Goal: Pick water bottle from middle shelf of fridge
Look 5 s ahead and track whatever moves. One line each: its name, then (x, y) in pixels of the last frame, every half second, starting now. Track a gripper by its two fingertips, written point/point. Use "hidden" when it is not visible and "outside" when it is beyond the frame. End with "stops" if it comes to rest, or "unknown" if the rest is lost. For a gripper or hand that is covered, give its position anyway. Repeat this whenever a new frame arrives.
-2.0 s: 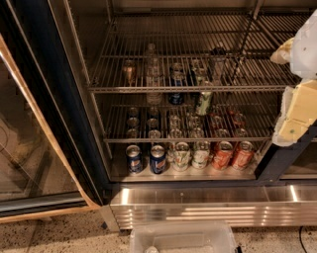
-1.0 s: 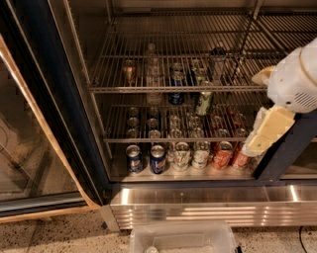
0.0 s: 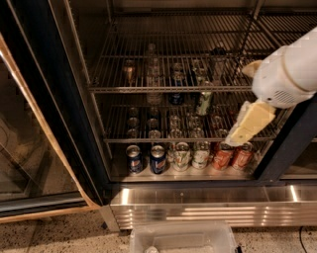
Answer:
robot gripper: (229, 143)/(243, 71) (216, 138)/(233, 66) (210, 139)/(233, 71) (202, 138)/(233, 74) (198, 132)/(232, 69) (182, 136)/(216, 76) (168, 134)/(205, 74) (168, 139)/(203, 77) (165, 147)/(203, 85) (162, 155)/(202, 93) (162, 158)/(203, 96)

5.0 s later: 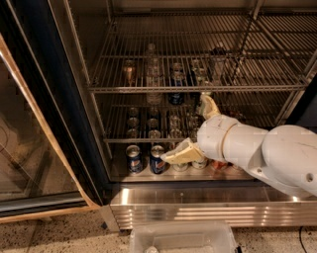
robot gripper: (162, 158)/(203, 96) (154, 156)/(195, 99) (145, 148)/(188, 97) (143, 145)/(186, 97) (140, 142)/(184, 97) (137, 137)/(181, 95) (132, 128)/(177, 90) (130, 124)/(175, 86) (128, 119)/(175, 83) (128, 112)/(175, 80) (126, 109)/(174, 78)

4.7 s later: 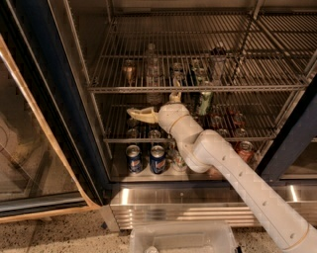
robot gripper: (127, 110)/(175, 79) (125, 108)/(173, 77) (123, 105)/(171, 75) (122, 104)/(169, 75) (123, 103)/(169, 76) (123, 103)/(168, 77) (123, 102)/(168, 77) (124, 100)/(168, 76) (125, 97)/(167, 75) (127, 95)/(165, 74) (128, 93)/(166, 74)

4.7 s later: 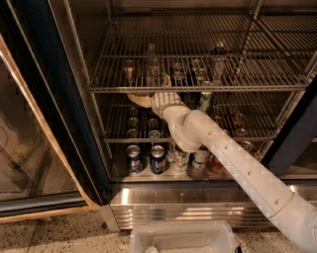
robot gripper: (127, 94)/(165, 74) (128, 92)/(166, 74) (128, 91)/(167, 73) (129, 88)/(168, 72) (130, 84)/(169, 72) (131, 81)/(170, 71) (135, 79)/(167, 71) (141, 77)/(164, 71) stops

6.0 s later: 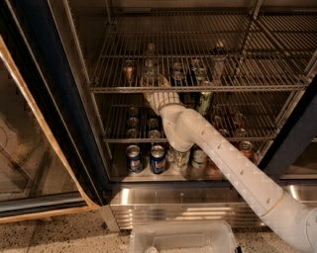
clear plastic water bottle: (151, 85) (153, 87) (154, 90) (154, 92) (154, 95) (154, 98) (152, 99) (151, 101) (151, 102) (155, 105) (158, 107)
robot gripper: (142, 81)/(160, 75) (143, 84)/(162, 78) (144, 87)/(163, 81) (143, 90)/(163, 84) (143, 93)/(164, 88) (142, 96)/(164, 91) (141, 98)/(162, 93) (139, 101)/(161, 95) (139, 102)/(161, 96) (143, 105)/(165, 99) (146, 109)/(168, 101)

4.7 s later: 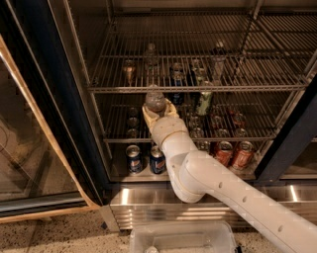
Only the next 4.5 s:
clear plastic water bottle: (157, 105) (158, 108) (159, 109) (157, 111) (152, 111) (148, 112) (146, 116) (149, 124) (158, 127) (171, 129)
robot gripper: (145, 106)/(167, 100) (147, 110)/(169, 102) (148, 112)/(170, 103) (145, 114)/(168, 105) (140, 114)/(163, 105) (135, 115)/(158, 105) (133, 120)/(157, 108) (135, 126)/(159, 115) (143, 128)/(169, 120) (155, 128)/(183, 123)

